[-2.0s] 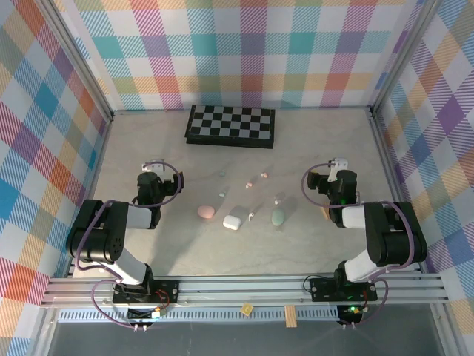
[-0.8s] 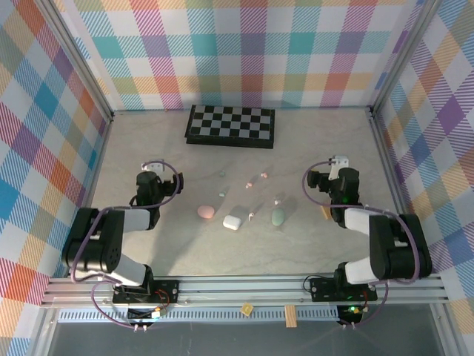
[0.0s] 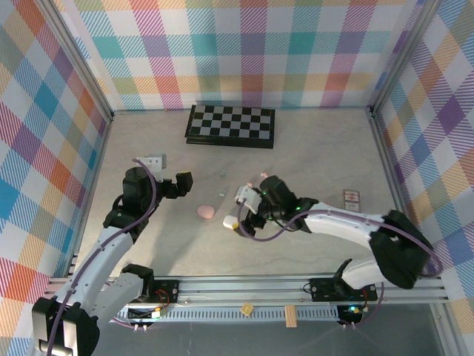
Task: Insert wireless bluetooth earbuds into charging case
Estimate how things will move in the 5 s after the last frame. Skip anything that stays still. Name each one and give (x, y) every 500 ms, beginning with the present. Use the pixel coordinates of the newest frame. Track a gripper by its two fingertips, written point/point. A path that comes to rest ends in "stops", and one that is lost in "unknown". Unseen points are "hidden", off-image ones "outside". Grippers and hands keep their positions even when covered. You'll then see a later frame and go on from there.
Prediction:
white charging case: (232, 222) (232, 222) (232, 222) (232, 217) (232, 200) (234, 197) (234, 197) (235, 197) (238, 194) (238, 194) (234, 191)
robot's left gripper: (162, 170)/(188, 173) (166, 177)/(191, 181) (167, 178)/(191, 182) (172, 177)/(195, 175) (212, 197)/(225, 195) (227, 201)/(233, 200) (231, 199)/(233, 199) (230, 196)/(232, 199) (235, 192)/(236, 196) (234, 196)/(235, 199) (229, 194)/(230, 197)
robot's right gripper: (234, 222)/(244, 197) (232, 236)/(239, 213) (231, 228)/(234, 217) (232, 220)/(235, 210) (233, 202)/(236, 190) (234, 203)/(236, 192) (234, 204)/(236, 189) (241, 194)/(247, 170) (243, 193)/(249, 171) (244, 184)/(254, 166) (252, 169)/(268, 153)

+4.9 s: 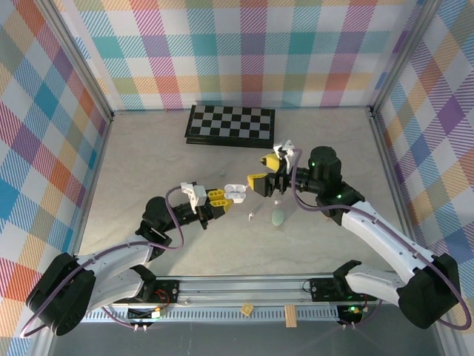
white charging case: (236, 193) (227, 185) (225, 185) (225, 187) (220, 187) (211, 188) stops
robot's left gripper: (230, 196)/(232, 199) (223, 188)/(225, 192) (221, 189)/(223, 192) (220, 191)/(222, 195) (219, 190)/(221, 194) (204, 192)/(207, 195) (206, 195)/(209, 198) stops
robot's right gripper: (250, 173)/(262, 157) (263, 171)/(285, 165) (261, 197)/(277, 198) (262, 195)/(278, 195) (254, 200)/(269, 198) (245, 215)/(254, 213) (254, 213)/(261, 212) (252, 212)/(258, 210) (258, 208)/(262, 207) (271, 200)/(275, 198) (266, 205)/(272, 201)

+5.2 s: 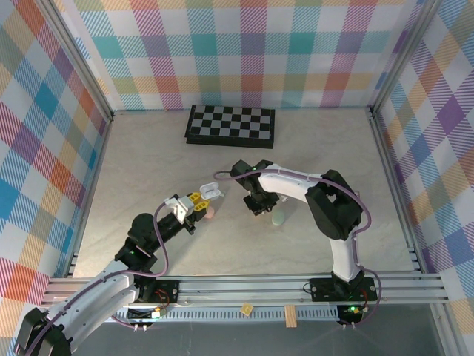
white charging case: (210, 191) (210, 191) (211, 191) (213, 192) (214, 192) (214, 193) (219, 194) (228, 197) (233, 196) stops
white earbud: (284, 199) (284, 199) (284, 199) (284, 199) (284, 200) (284, 200) (276, 195) (262, 185) (243, 188) (236, 193) (235, 194)
robot's left gripper: (205, 196)/(208, 199) (205, 196)/(208, 199) (205, 196)/(208, 199) (207, 196)/(210, 199) (209, 197)/(212, 200) (209, 196)/(211, 200) (213, 196)/(215, 199) (223, 199)/(225, 202) (228, 197)/(230, 201) stops
robot's right gripper: (260, 208)/(266, 204) (251, 203)/(261, 200) (273, 194)/(286, 193) (284, 195)/(292, 198) (284, 194)/(288, 196) (284, 196)/(287, 198) (284, 189)/(287, 190) (263, 179)/(266, 176) (245, 186)/(247, 182) (236, 191)/(239, 187) (234, 192)/(236, 189)

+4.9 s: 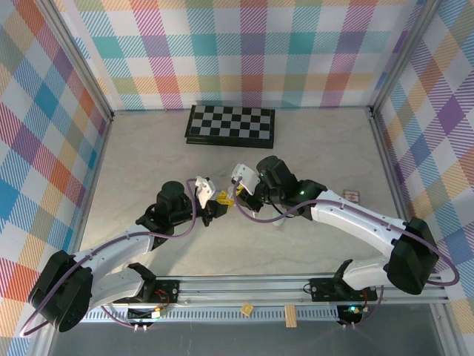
white charging case: (236, 195) (236, 195) (236, 193) (235, 194) (232, 197) (228, 199) (228, 201) (227, 202) (227, 201) (228, 195) (244, 191)
white earbud: (255, 213) (255, 213) (255, 213) (255, 213) (255, 213) (254, 214) (254, 213) (256, 213) (256, 207) (260, 191) hidden
white earbud: (235, 194) hidden (236, 194) (236, 196) (234, 199) (230, 201) (230, 203) (230, 204) (229, 203) (231, 197) (246, 193)
robot's left gripper: (231, 197)/(233, 201) (231, 198)/(233, 202) (232, 194)/(234, 197) (229, 196)/(231, 199) (227, 198)/(228, 202) (222, 201)/(224, 205) (222, 203)/(223, 206) (221, 204)/(223, 208) (221, 202)/(222, 206) (223, 198)/(226, 201) (242, 194)/(244, 197)
robot's right gripper: (234, 192)/(236, 188) (232, 196)/(235, 189) (232, 197)/(236, 186) (261, 166)/(275, 159) (262, 190)/(273, 193) (250, 205)/(258, 206) (253, 209)/(260, 210) (255, 210)/(260, 210) (256, 205)/(260, 205) (262, 182)/(266, 182) (261, 172)/(266, 171)

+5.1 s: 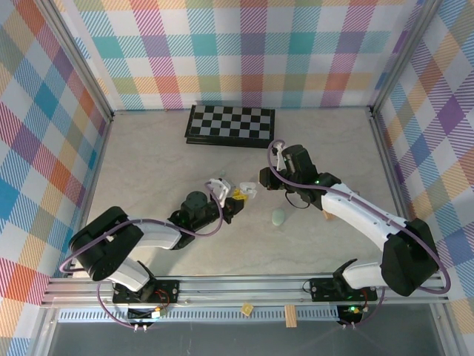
white charging case: (248, 191) (252, 182) (252, 182) (253, 182) (253, 182) (254, 182) (255, 184) (255, 186) (255, 189) (255, 193) (254, 201)
white earbud: (250, 192) (254, 182) hidden hidden hidden hidden (257, 185) hidden hidden hidden hidden
robot's left gripper: (245, 193)/(248, 196) (250, 185)/(252, 188) (250, 185)/(253, 187) (252, 185)/(255, 187) (253, 185)/(255, 188) (253, 184)/(256, 186) (254, 188)/(256, 191) (254, 190)/(256, 194) (253, 190)/(255, 193) (253, 195)/(255, 198) (254, 207)/(255, 211)
robot's right gripper: (261, 172)/(265, 172) (261, 173)/(265, 173) (260, 175)/(264, 175) (257, 178)/(265, 178) (257, 179)/(265, 178) (252, 177)/(260, 177) (259, 165)/(270, 165) (254, 162)/(272, 163) (256, 176)/(275, 171) (260, 204)/(270, 181) (262, 210)/(262, 193)

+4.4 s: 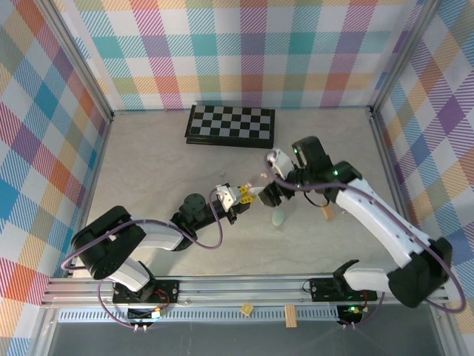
white charging case: (255, 191) (254, 200) (254, 208) (262, 192) (261, 165) (257, 162) stops
robot's left gripper: (253, 192)/(255, 196) (254, 205)/(255, 209) (253, 208)/(254, 212) (243, 191)/(253, 219) (221, 186)/(240, 210) (201, 187)/(225, 204) (183, 183)/(210, 186) (170, 188)/(192, 178) (168, 195)/(186, 181) stops
robot's right gripper: (260, 192)/(275, 174) (263, 210)/(264, 190) (259, 210)/(259, 201) (262, 196)/(263, 191) (260, 163)/(263, 163) (253, 157)/(260, 159) (254, 158)/(270, 154) (225, 211)/(230, 187) (211, 219)/(214, 197) (204, 218)/(205, 200) (208, 219)/(209, 205)

